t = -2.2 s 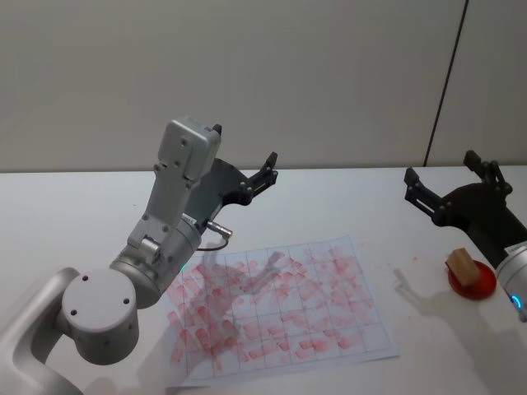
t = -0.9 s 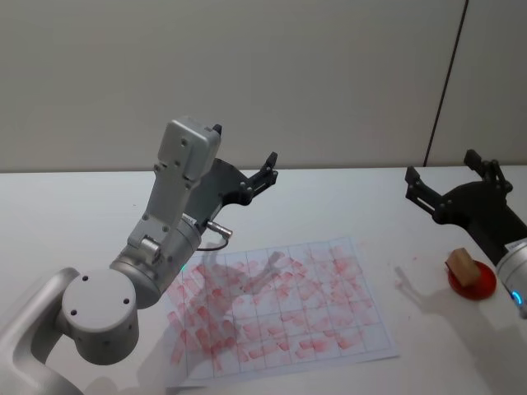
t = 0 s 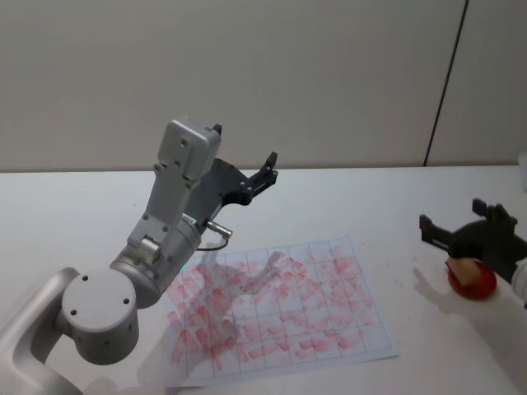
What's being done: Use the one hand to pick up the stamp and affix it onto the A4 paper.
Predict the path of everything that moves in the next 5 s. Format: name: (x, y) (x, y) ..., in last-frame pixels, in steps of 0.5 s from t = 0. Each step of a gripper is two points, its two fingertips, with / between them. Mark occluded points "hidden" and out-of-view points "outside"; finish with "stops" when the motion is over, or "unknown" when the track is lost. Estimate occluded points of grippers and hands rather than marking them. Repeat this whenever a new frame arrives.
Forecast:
wooden stamp: (463, 267) (463, 267) (463, 267) (465, 266) (468, 265) (476, 259) (475, 269) (472, 273) (467, 271) (428, 251) (381, 228)
robot's right gripper: (423, 223)/(472, 207) (441, 257)/(491, 242) (449, 271)/(494, 259) (452, 273)/(477, 267) (462, 270)/(473, 267) (470, 266)/(482, 263) (469, 276)/(480, 274) (464, 283)/(475, 281) (459, 283)/(470, 281) (440, 249)/(451, 247) (380, 229)/(391, 224)

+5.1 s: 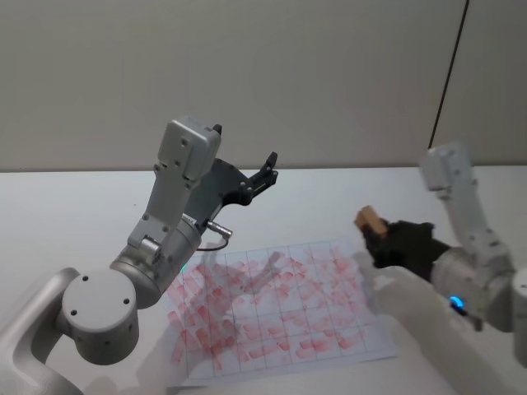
wooden stamp: (371, 224) (348, 235) (325, 246) (302, 257) (310, 240) (318, 223) (347, 224) (390, 237) (433, 252) (446, 257) (456, 262)
robot's right gripper: (367, 232)/(378, 227) (321, 247)/(331, 242) (301, 254)/(311, 249) (299, 268)/(308, 262) (303, 275)/(312, 270) (309, 249)/(318, 244) (341, 207)/(352, 203) (386, 228)/(397, 225) (427, 262)/(438, 260) (454, 266)/(465, 264) (441, 262)/(468, 256)

